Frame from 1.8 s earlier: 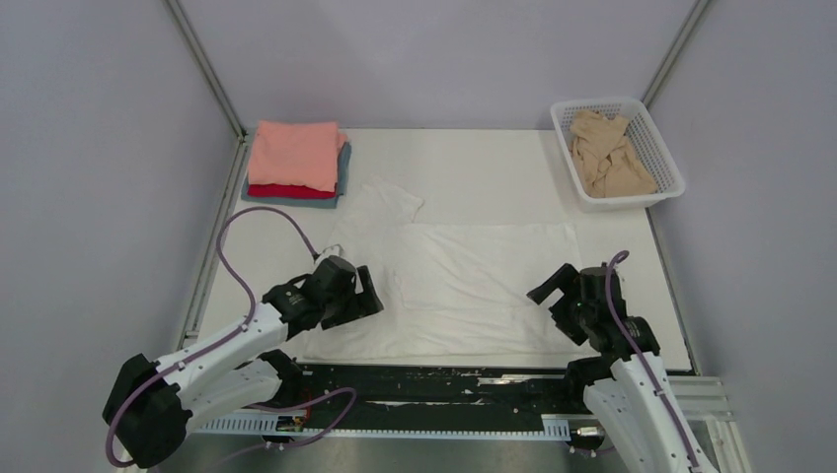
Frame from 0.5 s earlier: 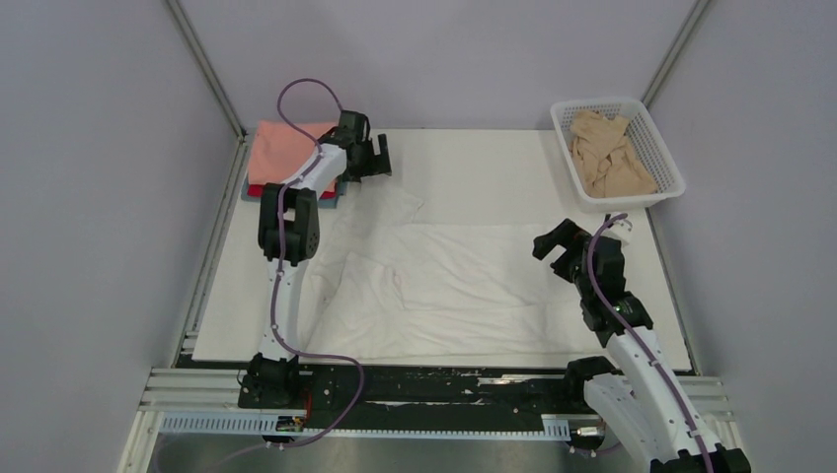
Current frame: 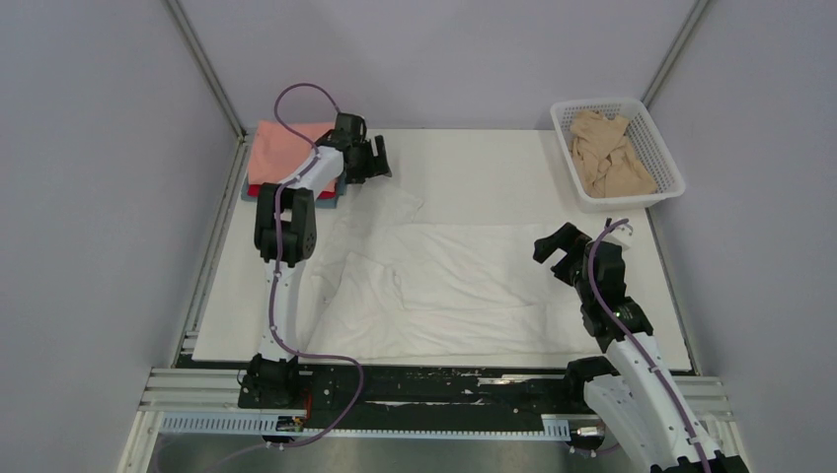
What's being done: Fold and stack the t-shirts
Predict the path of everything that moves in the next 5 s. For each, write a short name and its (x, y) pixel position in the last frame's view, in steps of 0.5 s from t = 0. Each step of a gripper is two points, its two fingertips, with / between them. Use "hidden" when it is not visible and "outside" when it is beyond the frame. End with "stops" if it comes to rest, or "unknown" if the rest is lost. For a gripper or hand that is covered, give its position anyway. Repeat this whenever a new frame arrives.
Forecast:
white t-shirt: (442, 285) (442, 285) (442, 285) (442, 285) (442, 285) (442, 285) (443, 286) (444, 287) (446, 289) (447, 298) (449, 308)
robot's left gripper: (368, 182)/(393, 176) (377, 187)/(385, 186) (380, 188)/(380, 188) (383, 196)/(383, 196) (383, 199)/(383, 199) (381, 197)/(381, 197) (380, 197)/(380, 197) (380, 195)/(380, 195) (380, 206)/(380, 206) (374, 248)/(374, 248) (358, 259)/(358, 259)
robot's right gripper: (538, 242)/(570, 261) (539, 243)/(571, 263) (539, 230)/(574, 249) (536, 213)/(569, 228) (545, 218)/(575, 231) (562, 228)/(573, 233) (566, 230)/(574, 233) (566, 236)/(567, 237) (564, 232)/(565, 233) (568, 249)/(569, 250) (572, 252)/(574, 253)

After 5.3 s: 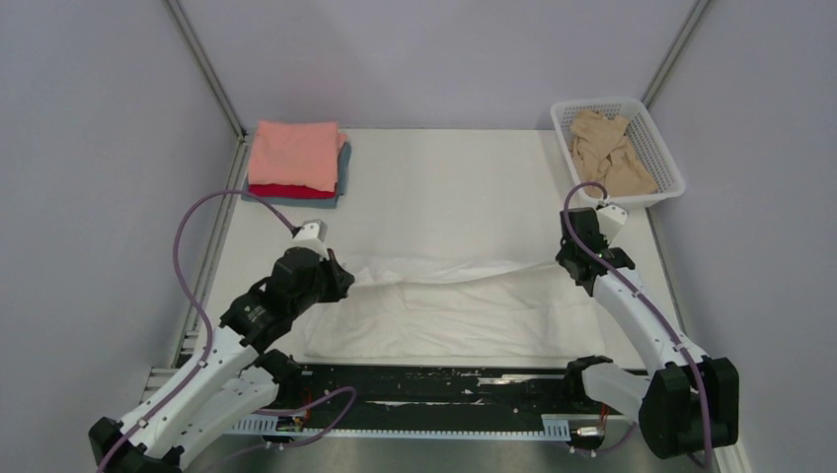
white t-shirt: (449, 310) (448, 312) (447, 312) (447, 312) (447, 311) (467, 277) (450, 272) (441, 269) (439, 261) stops
robot's left gripper: (352, 277)/(352, 277) (350, 312)/(356, 311) (343, 317)/(374, 308) (373, 305)/(405, 301) (362, 296)/(395, 288) (391, 222)/(421, 215) (420, 191)/(445, 184) (440, 187)/(460, 176) (444, 174)/(462, 160) (437, 168)/(454, 153) (426, 154)/(451, 147)
robot's right gripper: (574, 257)/(576, 258) (565, 286)/(579, 295) (563, 250)/(595, 276) (513, 260)/(545, 276) (503, 269)/(533, 285) (505, 272)/(537, 287) (451, 326)/(479, 324) (409, 341)/(438, 333) (410, 314)/(443, 313) (449, 319)/(483, 322) (457, 306)/(490, 307)

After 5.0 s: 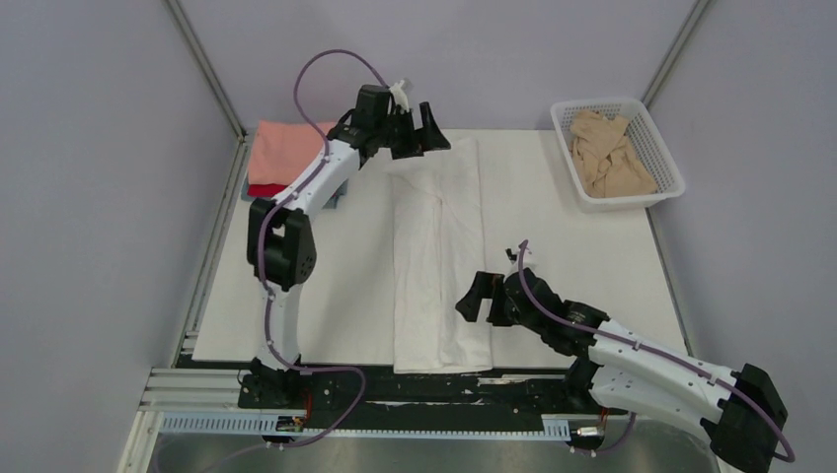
white t-shirt: (439, 257) (439, 257) (439, 257) (439, 259) (438, 254) (438, 237) (437, 219) (437, 213) stops
robot's left gripper: (425, 153)/(451, 147) (390, 283)/(423, 285) (381, 353)/(409, 356) (395, 368)/(395, 368) (397, 364)/(397, 364) (401, 295)/(401, 295) (399, 237)/(399, 237) (396, 221)/(396, 221) (391, 223)/(405, 219) (376, 226)/(407, 219) (369, 279)/(399, 270)
robot's right gripper: (457, 306)/(491, 308) (462, 339)/(493, 337) (472, 358)/(492, 358) (484, 362)/(486, 363) (488, 364)/(489, 364) (480, 292)/(481, 292) (482, 230)/(483, 230) (477, 214)/(479, 214) (475, 213)/(485, 217) (461, 214)/(493, 223) (422, 223)/(449, 227)

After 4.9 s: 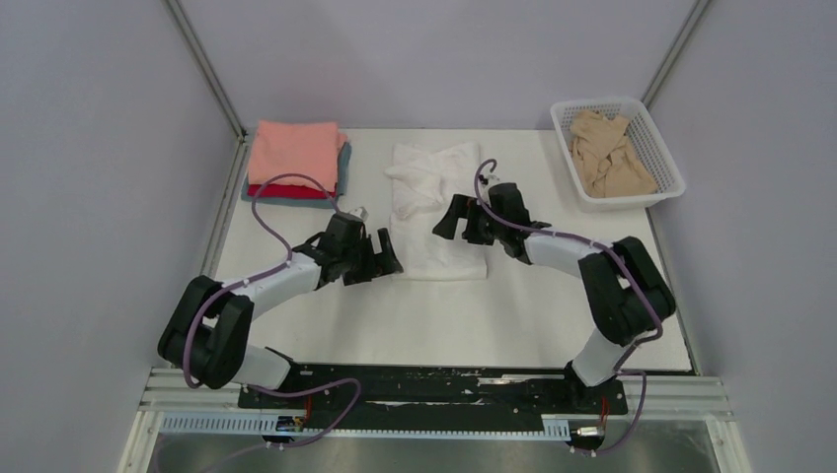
white t-shirt: (437, 212) (437, 212) (436, 212) (436, 212) (436, 214) (439, 226) (434, 251) (432, 260) (438, 256) (438, 252) (434, 247)
robot's left gripper: (371, 277)/(401, 268) (365, 282)/(395, 272) (385, 271)/(403, 263) (397, 274)/(397, 274) (397, 274)/(397, 274) (396, 278)/(396, 278) (384, 292)/(384, 292) (376, 281)/(376, 281) (386, 234)/(386, 234) (387, 217)/(387, 217) (390, 210)/(390, 210)
robot's right gripper: (434, 229)/(462, 234) (401, 189)/(426, 192) (455, 224)/(486, 230) (472, 258)/(502, 269) (475, 267)/(492, 277) (476, 284)/(477, 285) (473, 310)/(474, 310) (483, 292)/(483, 292) (495, 245)/(496, 245) (491, 220)/(493, 220) (486, 212)/(487, 213)

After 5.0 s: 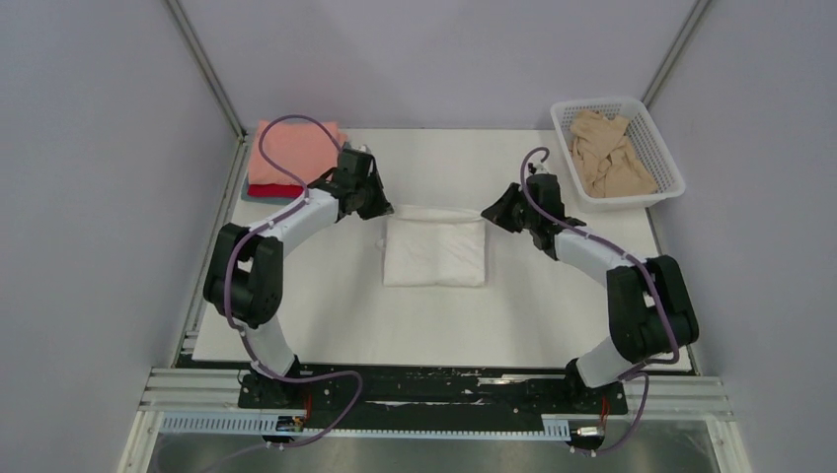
white t-shirt: (434, 247) (434, 246) (434, 246) (430, 240) (430, 238) (432, 240) (433, 239) (433, 239) (433, 239) (437, 238) (394, 213)
robot's left gripper: (390, 210)/(390, 210) (372, 209)/(401, 198) (396, 211)/(423, 202) (397, 209)/(423, 198) (389, 205)/(417, 194) (400, 251)/(424, 241) (395, 260)/(419, 251) (371, 233)/(400, 224) (385, 234)/(412, 228) (405, 229)/(405, 229) (363, 191)/(363, 191)
robot's right gripper: (486, 212)/(487, 213) (473, 188)/(497, 201) (450, 203)/(472, 212) (444, 200)/(466, 212) (447, 195)/(472, 205) (443, 254)/(464, 263) (456, 250)/(481, 260) (506, 246)/(537, 258) (515, 247)/(547, 262) stops

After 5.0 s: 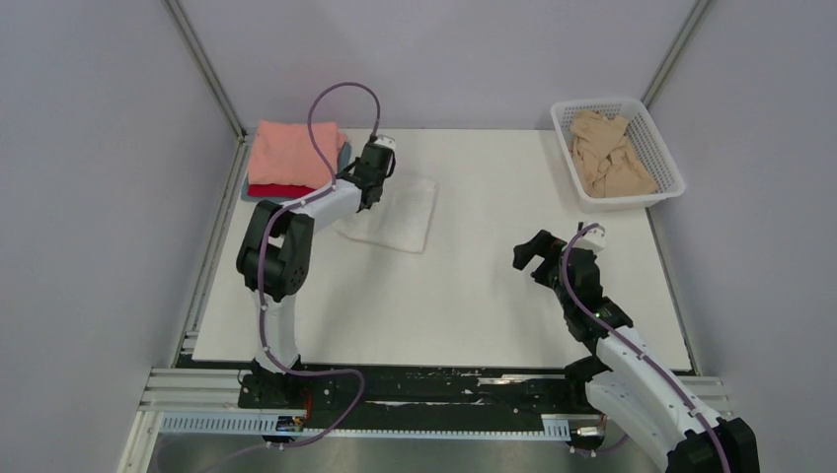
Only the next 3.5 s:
white t-shirt: (391, 212) (354, 173) (332, 155) (321, 152) (310, 149) (300, 151) (293, 151) (290, 150)
robot's left gripper: (361, 188)/(361, 188) (328, 135)/(328, 135) (317, 114)/(317, 114) (304, 102)/(304, 102) (278, 118)/(278, 118) (237, 128)/(272, 129) (265, 131)/(298, 117) (344, 266)/(376, 262)

